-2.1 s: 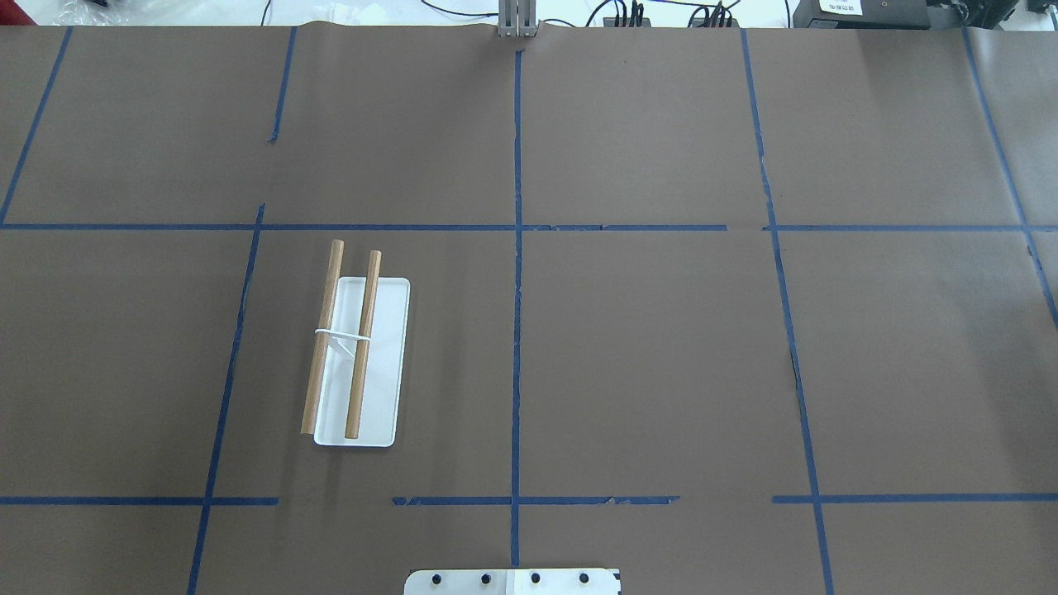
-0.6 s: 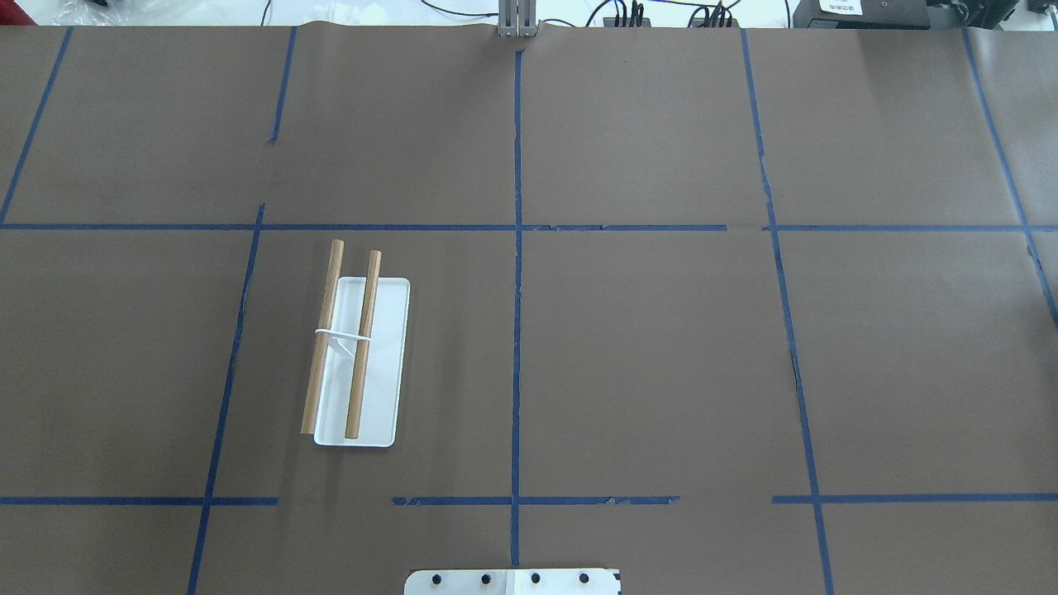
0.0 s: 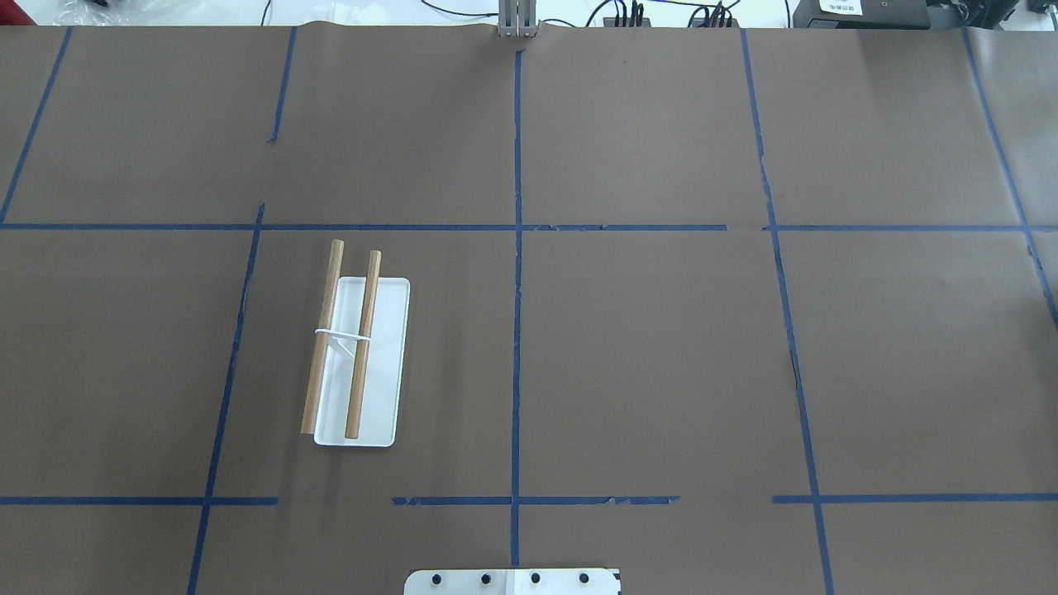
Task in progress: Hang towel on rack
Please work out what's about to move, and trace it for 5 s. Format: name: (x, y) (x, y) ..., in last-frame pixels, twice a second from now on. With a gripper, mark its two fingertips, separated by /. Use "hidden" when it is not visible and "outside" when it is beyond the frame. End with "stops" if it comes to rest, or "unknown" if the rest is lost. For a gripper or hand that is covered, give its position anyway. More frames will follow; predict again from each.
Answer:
purple towel: hidden hidden hidden hidden hidden hidden hidden hidden hidden (992, 218) (845, 192)
robot's right gripper: outside outside outside outside outside outside outside outside outside (1055, 196)/(1056, 195) (870, 143)/(871, 142)

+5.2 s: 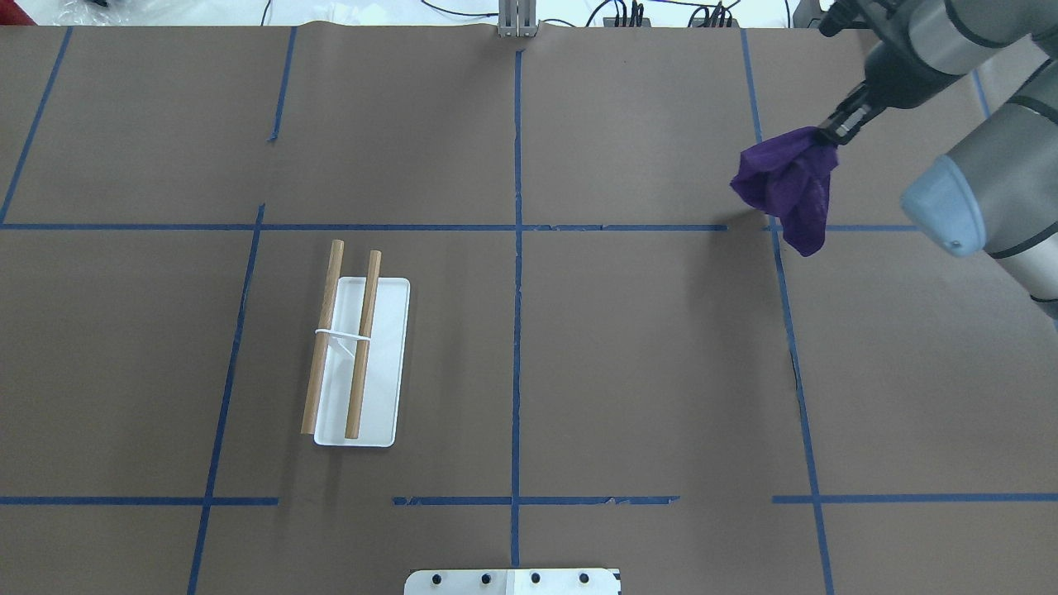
purple towel: (789, 182) (708, 199) (575, 262) (536, 270) (530, 267) (528, 265) (523, 262) (522, 262) (512, 272) (452, 312) (421, 311)
robot's left gripper: outside (79, 121)/(138, 107) (267, 162)/(325, 116) (384, 219)/(435, 168) (430, 248)/(469, 203) (447, 260)/(485, 214) (458, 265)/(492, 223) (478, 248)/(480, 246) (477, 248)/(478, 247) (457, 255)/(459, 254) (391, 267)/(392, 267)
robot's right gripper: (813, 141)/(814, 140) (672, 171)/(673, 170) (596, 216)/(597, 215) (546, 231)/(548, 229) (541, 228)/(543, 226) (539, 227)/(540, 226) (535, 225)/(536, 223) (533, 222)/(534, 220) (539, 223)/(541, 221) (584, 261)/(617, 227) (675, 239)/(725, 200)

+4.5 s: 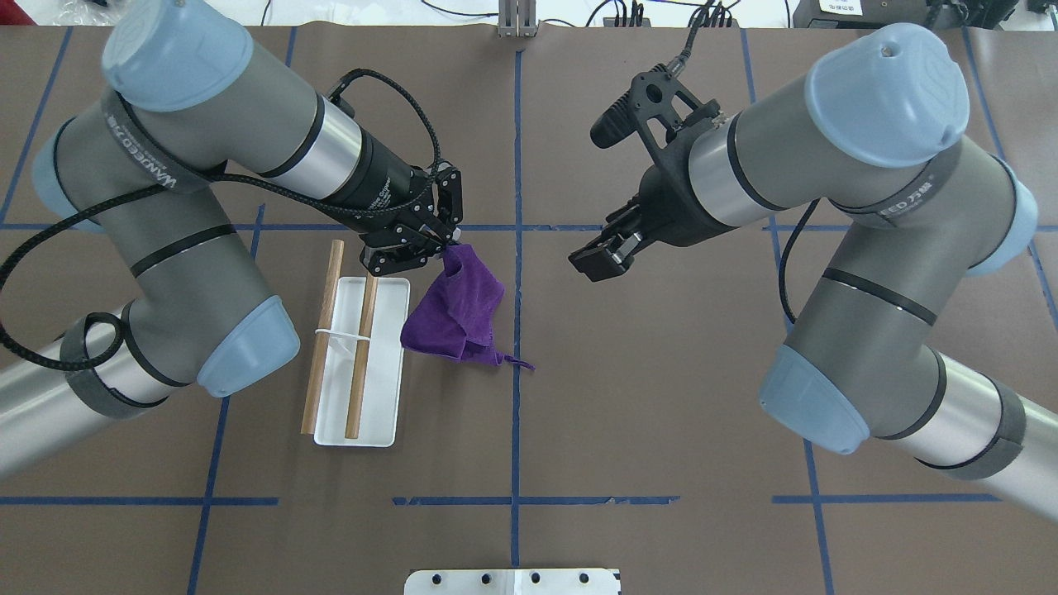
purple towel: (455, 312) (423, 311) (392, 309) (379, 302) (370, 294) (364, 288) stops
robot's left gripper: (461, 255)/(462, 253) (398, 267)/(399, 266) (291, 267)/(292, 266) (225, 267)/(226, 267) (191, 273)/(225, 264) (32, 239)/(98, 251) outside outside outside outside outside
robot's right gripper: (577, 260)/(607, 228) (667, 242)/(717, 203) (788, 208)/(829, 167) (891, 206)/(924, 163) (935, 206)/(971, 165) outside outside outside outside stops

